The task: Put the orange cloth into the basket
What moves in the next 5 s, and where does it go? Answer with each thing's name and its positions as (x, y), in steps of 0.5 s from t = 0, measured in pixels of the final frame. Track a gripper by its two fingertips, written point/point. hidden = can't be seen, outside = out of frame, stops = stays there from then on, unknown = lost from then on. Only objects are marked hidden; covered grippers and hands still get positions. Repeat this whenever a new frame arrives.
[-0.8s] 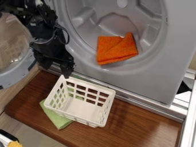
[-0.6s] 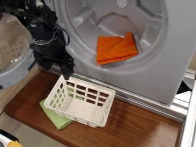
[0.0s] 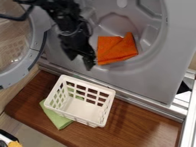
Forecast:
orange cloth: (116, 49) (116, 49) (116, 50) (116, 50) (115, 51) (103, 57) (85, 78) (81, 91) (86, 97) (87, 97) (89, 98)
black robot gripper: (72, 60)/(89, 70) (92, 57)/(106, 66) (99, 55)/(109, 64) (102, 60)/(106, 63) (102, 62)/(104, 63) (89, 65)/(91, 67) (71, 85)/(73, 87) (66, 102)/(69, 104) (70, 111)/(73, 113) (68, 106)/(78, 115) (66, 104)/(81, 116)

